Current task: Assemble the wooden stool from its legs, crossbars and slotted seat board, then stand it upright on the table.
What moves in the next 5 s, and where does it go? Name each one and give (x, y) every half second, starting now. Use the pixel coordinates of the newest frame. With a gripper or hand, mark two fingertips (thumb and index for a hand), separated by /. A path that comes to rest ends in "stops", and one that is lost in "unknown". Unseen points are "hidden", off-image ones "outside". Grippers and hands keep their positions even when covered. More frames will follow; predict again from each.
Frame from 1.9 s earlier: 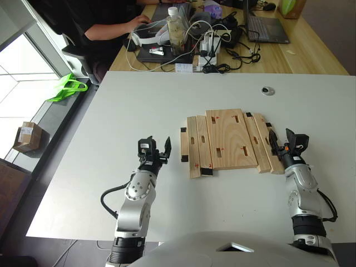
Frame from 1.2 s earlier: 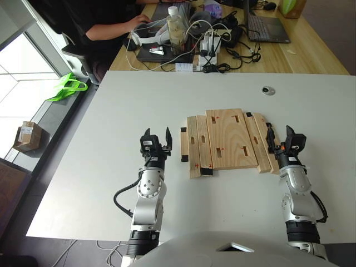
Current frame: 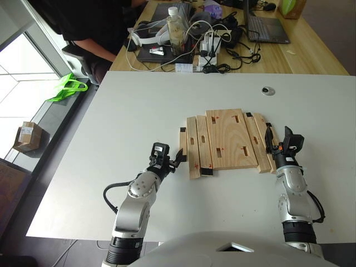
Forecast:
short wooden crossbar with black ends: (183, 145) (178, 143) (176, 142) (176, 142) (176, 142) (172, 118) (177, 83) (200, 88) (222, 92) (197, 89) (140, 82)
left gripper: (165, 146)/(182, 148) (158, 145)/(175, 147) (157, 147)/(174, 149) (160, 149)/(177, 153) (164, 150)/(177, 154) (162, 128)/(170, 132) (163, 97)/(173, 103) (183, 100)/(192, 108) (202, 104)/(211, 113) (182, 101)/(191, 106) (134, 95)/(145, 93)
right gripper: (268, 126)/(285, 126) (269, 127)/(287, 127) (271, 128)/(289, 128) (273, 128)/(291, 129) (274, 124)/(291, 126) (261, 112)/(273, 114) (239, 97)/(244, 102) (236, 92)/(240, 101) (232, 88)/(236, 99) (240, 90)/(249, 99) (257, 96)/(273, 98)
hand on the left: outside (111, 65)/(110, 70) (109, 69)/(107, 75) (107, 71)/(105, 78) (108, 69)/(106, 76) (110, 68)/(107, 74) (112, 63)/(110, 68) (113, 60)/(111, 65) (115, 57)/(113, 62) outside outside

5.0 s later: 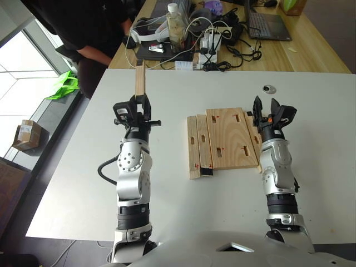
short wooden crossbar with black ends: (140, 82) (144, 85) (147, 89) (147, 89) (145, 88) stops
left gripper: (134, 95)/(145, 93) (138, 98)/(148, 96) (141, 101)/(152, 99) (141, 101)/(152, 99) (139, 100)/(150, 98) stops

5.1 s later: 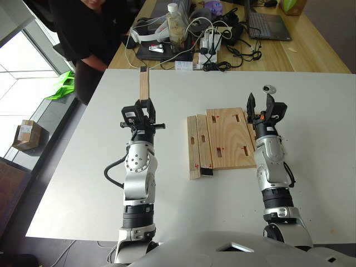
short wooden crossbar with black ends: (145, 86) (145, 86) (145, 86) (145, 86) (148, 95) (149, 99) (160, 113) (171, 128) stops
left gripper: (139, 99)/(150, 98) (139, 99)/(150, 98) (139, 99)/(150, 98) (139, 99)/(150, 98) (142, 107)/(152, 105) (143, 110)/(154, 109) (143, 109)/(153, 108) (146, 108)/(156, 108) (158, 110)/(170, 110) (162, 105)/(173, 106) (160, 99)/(170, 100)
right gripper: (251, 92)/(268, 93) (249, 93)/(267, 93) (248, 93)/(265, 93) (248, 93)/(265, 93) (250, 98)/(267, 97) (251, 103)/(268, 103) (251, 103)/(268, 103) (251, 104)/(268, 103) (249, 105)/(265, 104) stops
hand on the left: outside outside (122, 43)/(120, 50) (109, 36)/(109, 42) (109, 14)/(111, 23) (130, 1)/(133, 5) (139, 2)/(142, 6) (145, 2)/(147, 7) stops
hand on the right: outside outside (121, 36)/(122, 41) (112, 25)/(115, 30) outside outside outside outside outside outside outside

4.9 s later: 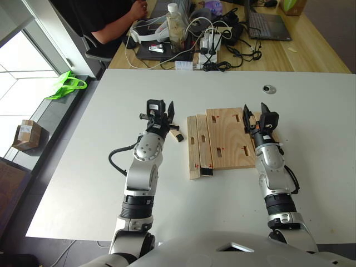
short wooden crossbar with black ends: (171, 128) (171, 128) (171, 128) (171, 128) (171, 128) (171, 128) (171, 128) (172, 128) (170, 129) (164, 129) (164, 129)
left gripper: (162, 100)/(172, 101) (151, 99)/(161, 100) (137, 87)/(148, 87) (130, 74)/(143, 74) (138, 94)/(149, 93) (143, 110)/(150, 108) (155, 111)/(159, 110) (169, 123)/(172, 123) (175, 133)/(179, 134) (158, 136)/(166, 137) (158, 133)/(169, 135)
right gripper: (245, 104)/(262, 102) (249, 106)/(265, 105) (252, 94)/(270, 93) (250, 82)/(269, 80) (244, 103)/(260, 102) (243, 113)/(257, 112) (242, 110)/(256, 108) (241, 110)/(259, 108) (241, 109)/(263, 109) (246, 109)/(268, 110) (248, 109)/(272, 112)
hand on the left: (144, 2)/(147, 7) (143, 2)/(146, 6) (144, 1)/(147, 6) (145, 1)/(148, 5) (145, 1)/(148, 5) (145, 1)/(148, 5) (145, 3)/(149, 7) (146, 8)/(150, 11) (147, 13)/(151, 15) stops

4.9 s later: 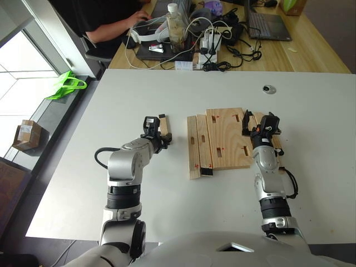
short wooden crossbar with black ends: (164, 129) (161, 130) (156, 73) (208, 73) (225, 82) (225, 87) (253, 81) (270, 103) (283, 121) (277, 124) (273, 127)
left gripper: (159, 132)/(170, 133) (155, 137)/(165, 139) (146, 87)/(158, 90) (191, 85)/(201, 94) (205, 91)/(213, 101) (206, 96)/(214, 106) (195, 102)/(205, 115) (166, 100)/(179, 104) (142, 98)/(157, 97) (140, 100)/(155, 99) (139, 100)/(154, 99)
right gripper: (247, 110)/(270, 112) (253, 107)/(276, 111) (244, 80)/(251, 85) (224, 63)/(227, 72) (216, 70)/(220, 78) (219, 77)/(222, 83) (248, 72)/(249, 78) (265, 96)/(266, 102) (277, 116)/(279, 121) (271, 119)/(273, 123) (267, 121)/(269, 125)

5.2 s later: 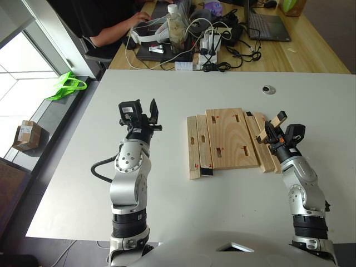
short wooden crossbar with black ends: (271, 127) (281, 125) (280, 118) (275, 125) (274, 128) (276, 125) (276, 125) (276, 125) (276, 125) (273, 110) (270, 94)
slotted wooden leg with black tip: (259, 142) (274, 139) (269, 132) (265, 138) (264, 140) (264, 139) (264, 139) (264, 139) (264, 139) (265, 122) (265, 104)
slotted wooden leg: (270, 142) (285, 140) stops
left gripper: (139, 99)/(154, 98) (139, 97)/(154, 97) (137, 94)/(153, 93) (136, 92)/(152, 92) (137, 92)/(153, 92) (130, 97)/(145, 96) (124, 106)/(140, 103) (125, 106)/(140, 103) (139, 116)/(154, 115) (133, 108)/(148, 108) (127, 100)/(143, 102)
right gripper: (266, 121)/(268, 126) (277, 119)/(278, 124) (275, 112)/(276, 117) (270, 119)/(272, 123) (268, 121)/(270, 126) (264, 123)/(276, 127) (267, 146)/(282, 140) (259, 159)/(277, 152) (259, 156)/(276, 151) (267, 138)/(281, 128) (274, 119)/(285, 106)

